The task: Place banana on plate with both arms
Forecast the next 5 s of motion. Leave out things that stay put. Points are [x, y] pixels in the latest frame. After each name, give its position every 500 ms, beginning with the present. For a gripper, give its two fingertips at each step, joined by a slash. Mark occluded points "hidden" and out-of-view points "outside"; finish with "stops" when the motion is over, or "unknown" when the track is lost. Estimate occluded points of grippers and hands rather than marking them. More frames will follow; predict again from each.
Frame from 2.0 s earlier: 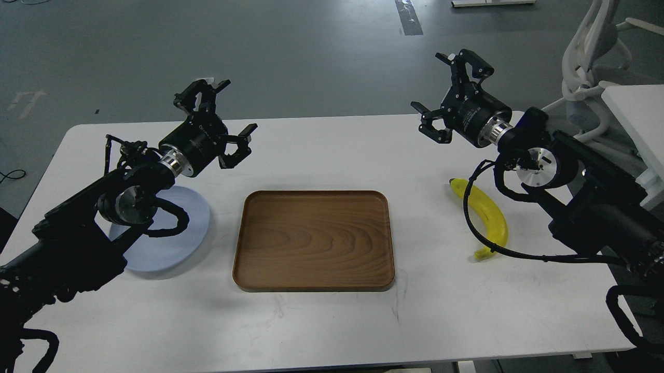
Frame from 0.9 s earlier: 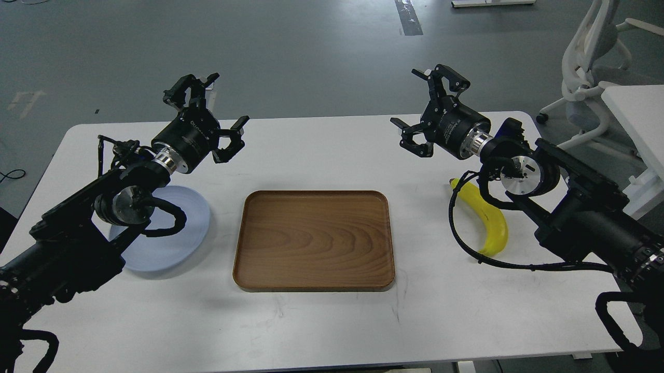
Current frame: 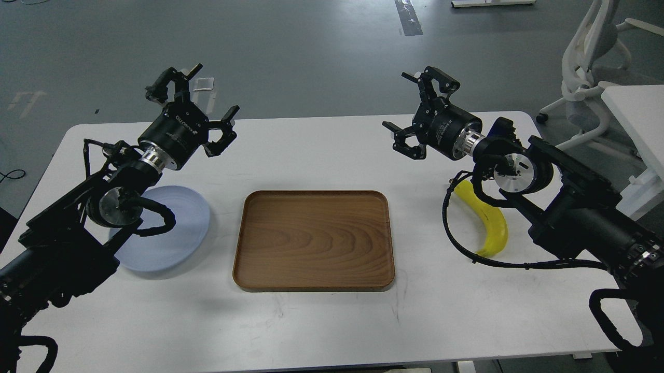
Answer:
robot's left gripper: [195, 63]/[232, 101] [200, 71]/[234, 108] [230, 52]/[230, 86] [232, 109]/[206, 117] [201, 135]/[170, 131] [178, 166]/[145, 157] [165, 179]/[131, 170] [147, 200]/[112, 193] [138, 220]/[108, 217] [136, 220]/[106, 217] [122, 227]/[98, 226]
robot's right gripper: [405, 76]/[386, 120] [403, 77]/[384, 121] [405, 80]/[386, 124] [408, 81]/[389, 125] [408, 82]/[389, 126] [408, 85]/[389, 128] [410, 88]/[392, 132] [409, 94]/[392, 137] [412, 98]/[396, 141] stops

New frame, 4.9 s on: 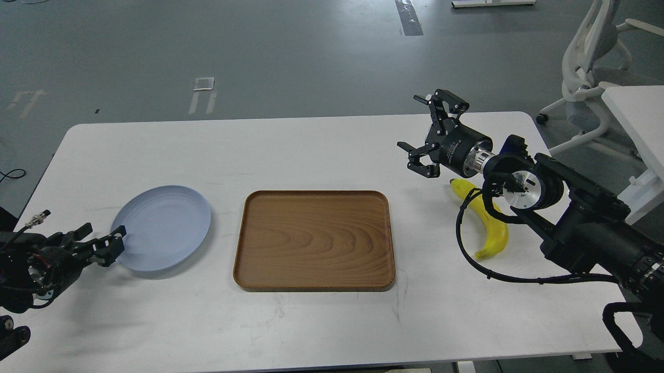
light blue plate: [160, 229] [177, 218] [195, 207] [276, 183] [318, 223] [326, 235] stops
robot's left gripper: [124, 228]/[93, 226] [120, 226]/[120, 226] [129, 209]/[129, 209] [239, 155]/[239, 155] [304, 197]/[304, 197] [297, 204]/[297, 204] [306, 203]/[278, 194] [270, 35]/[268, 73] [218, 33]/[247, 77] [206, 36]/[236, 79] [202, 41]/[231, 83]
robot's right gripper: [417, 98]/[401, 141] [418, 103]/[401, 145] [418, 105]/[402, 147] [443, 54]/[420, 99] [483, 35]/[455, 81] [485, 35]/[456, 81] [485, 36]/[457, 82] [466, 63]/[450, 109] [457, 151]/[488, 160] [482, 213]/[498, 211] [472, 207]/[474, 206]

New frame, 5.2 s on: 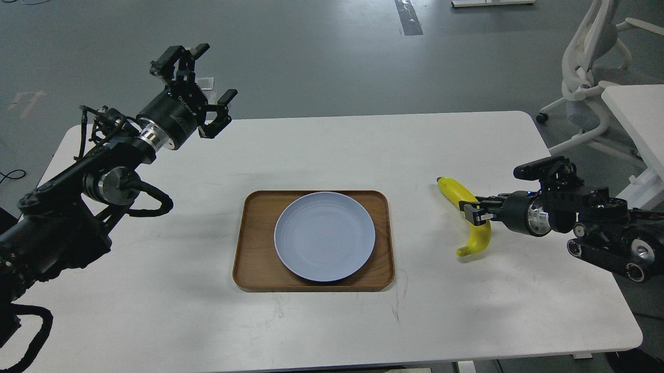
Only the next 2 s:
yellow banana: [469, 214] [389, 179] [349, 211] [339, 222] [337, 226]
robot's left gripper: [201, 41]/[230, 83] [202, 43]/[231, 85] [190, 39]/[219, 81] stops
robot's right gripper: [467, 205]/[469, 205] [381, 171]/[383, 170] [343, 201]/[345, 198] [321, 222]/[344, 196] [316, 127]/[346, 130]

